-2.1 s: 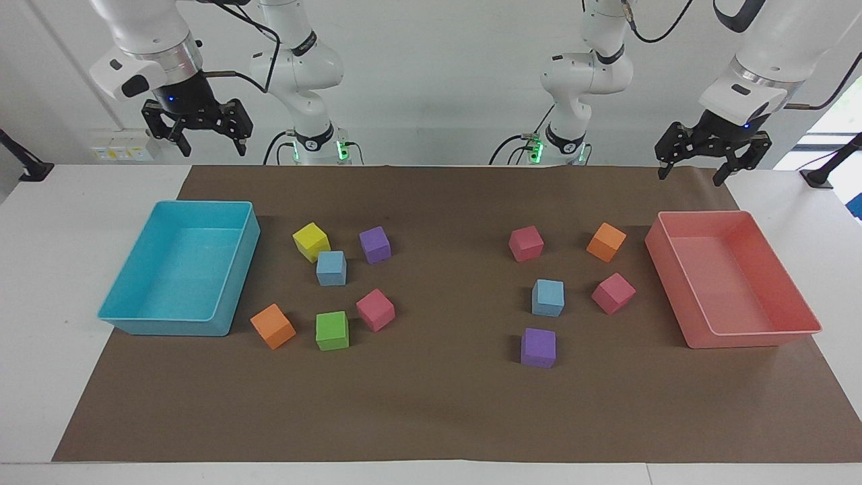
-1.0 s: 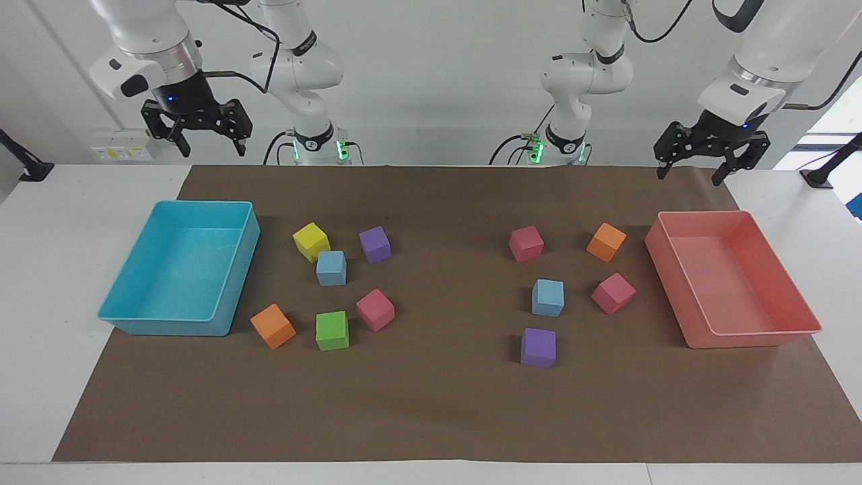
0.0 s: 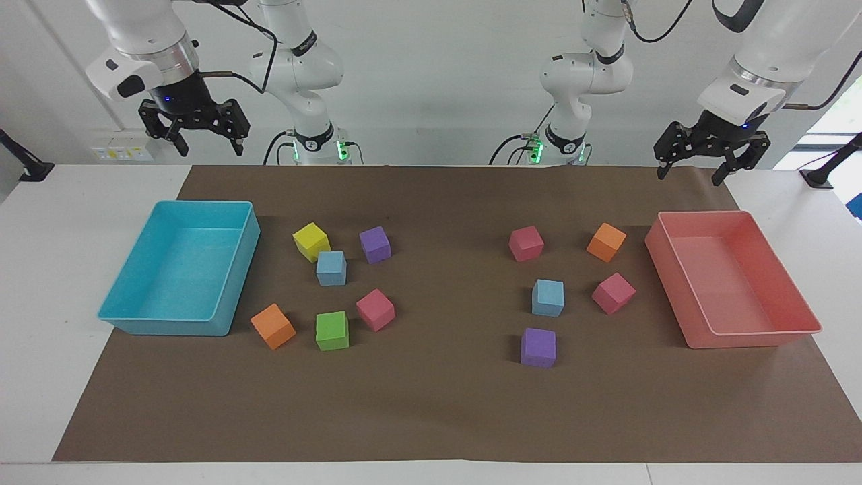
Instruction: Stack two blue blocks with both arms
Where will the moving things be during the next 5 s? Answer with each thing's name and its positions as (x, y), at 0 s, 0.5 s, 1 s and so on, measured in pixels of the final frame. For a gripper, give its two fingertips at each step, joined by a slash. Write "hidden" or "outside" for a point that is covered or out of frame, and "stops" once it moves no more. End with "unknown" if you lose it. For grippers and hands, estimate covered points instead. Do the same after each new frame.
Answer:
robot's right gripper: (187, 152)/(237, 153) (187, 152)/(237, 153) (186, 152)/(237, 153) (185, 152)/(236, 153) (185, 154)/(235, 155) (230, 196)/(278, 194) (277, 242)/(319, 242) (300, 255)/(339, 256) (307, 261)/(343, 262) (313, 264)/(349, 264) (312, 267)/(347, 266)

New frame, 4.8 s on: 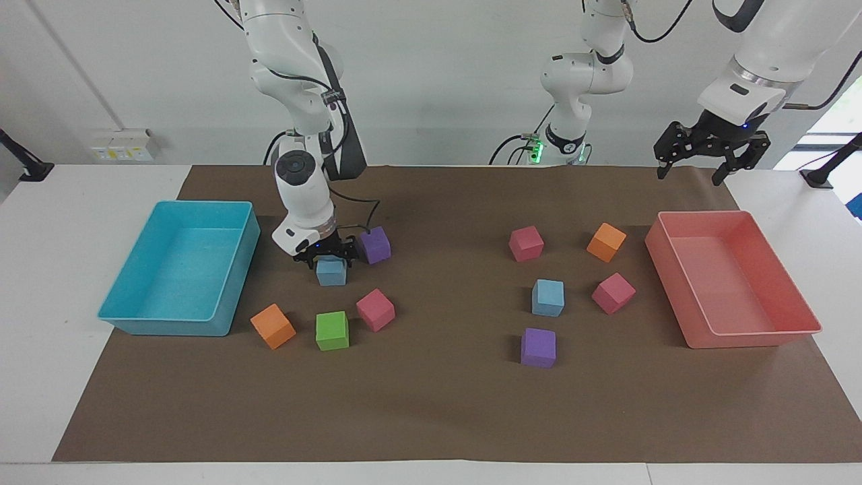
blue block: (331, 268) (331, 268) (329, 268) (329, 270) (331, 263) (351, 259) (396, 267) (452, 277) stops
robot's right gripper: (313, 267)/(348, 266) (311, 267)/(346, 266) (314, 267)/(344, 267) (319, 269)/(340, 269) (315, 263)/(339, 262) (331, 256)/(356, 252) (386, 268)/(410, 265) (433, 275)/(456, 273) (444, 280)/(466, 277) stops

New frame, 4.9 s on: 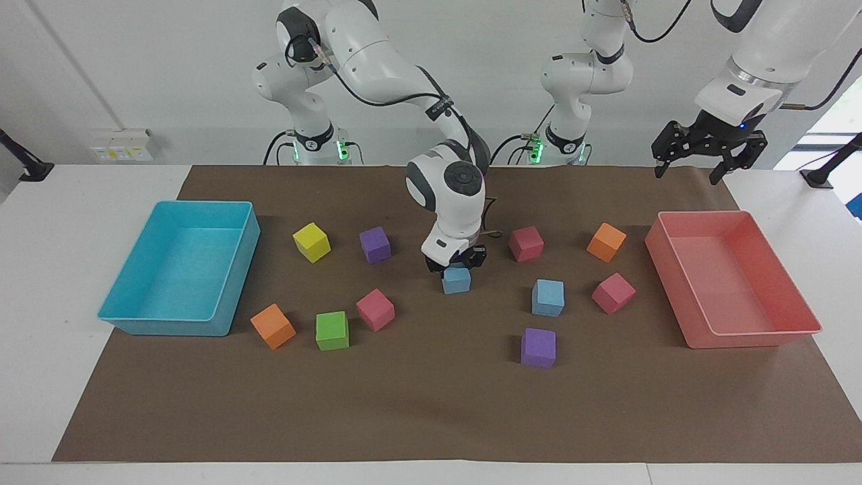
robot's left gripper: (661, 174)/(712, 179) (655, 165)/(704, 170) (653, 160)/(702, 165) (655, 164)/(705, 169) (625, 201)/(675, 209) (573, 251)/(617, 262) (537, 278)/(577, 287) (532, 286)/(570, 294) (527, 290)/(563, 298) (528, 293)/(564, 301) (536, 300)/(558, 305)
robot's right gripper: (441, 277)/(462, 275) (441, 276)/(462, 276) (436, 275)/(466, 274) (435, 268)/(472, 267) (397, 269)/(437, 267) (391, 274)/(427, 266) (407, 272)/(438, 262) (410, 274)/(423, 271) (427, 274)/(427, 274) stops

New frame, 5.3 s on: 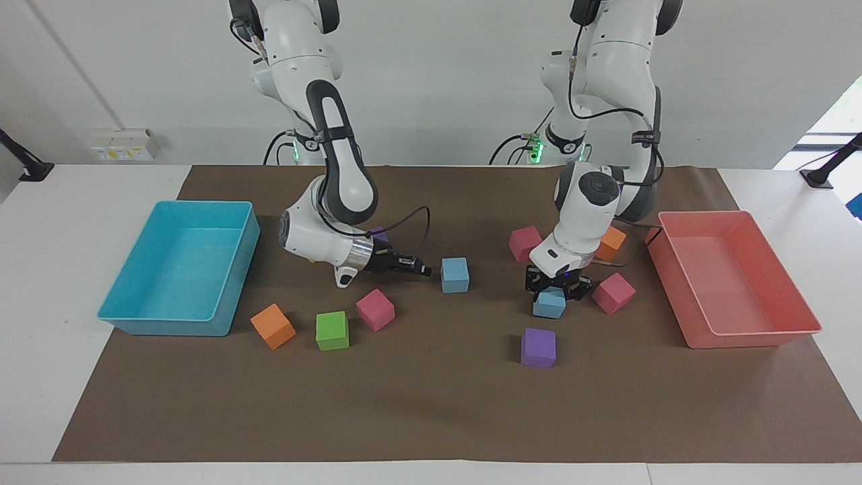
blue block: (550, 300) (522, 282) (474, 264) (464, 261) (459, 261) stops
robot's left gripper: (536, 301)/(560, 305) (509, 284)/(534, 286) (460, 266)/(484, 267) (444, 264)/(467, 264) (445, 265)/(469, 265) (446, 265)/(469, 265) (443, 263)/(466, 264) (438, 261)/(473, 262) (438, 261)/(475, 262) (478, 240)/(518, 241) (584, 208)/(629, 213)

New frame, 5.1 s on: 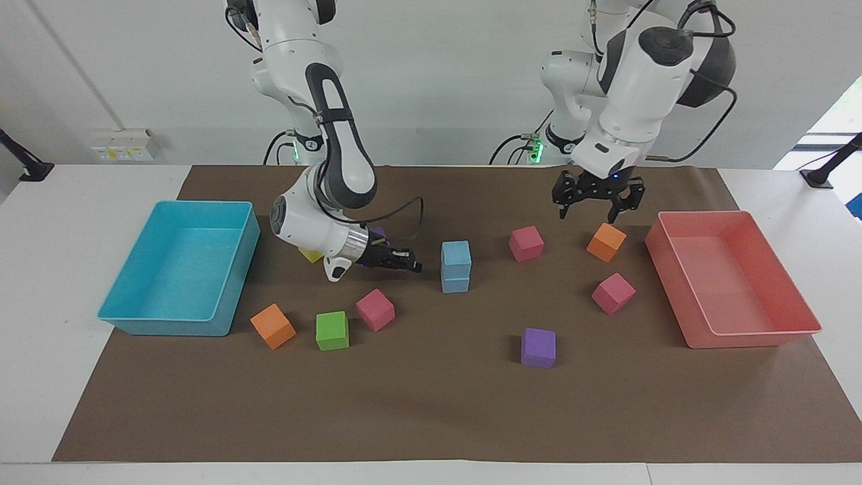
robot's left gripper: (595, 203)/(641, 208) (649, 167)/(699, 171) stops
robot's right gripper: (415, 269)/(416, 269) (370, 265)/(395, 262) (313, 256)/(352, 249) (254, 238)/(300, 234) (208, 208)/(256, 208) (177, 175)/(228, 175) (181, 165)/(231, 166) (180, 156)/(231, 157) stops

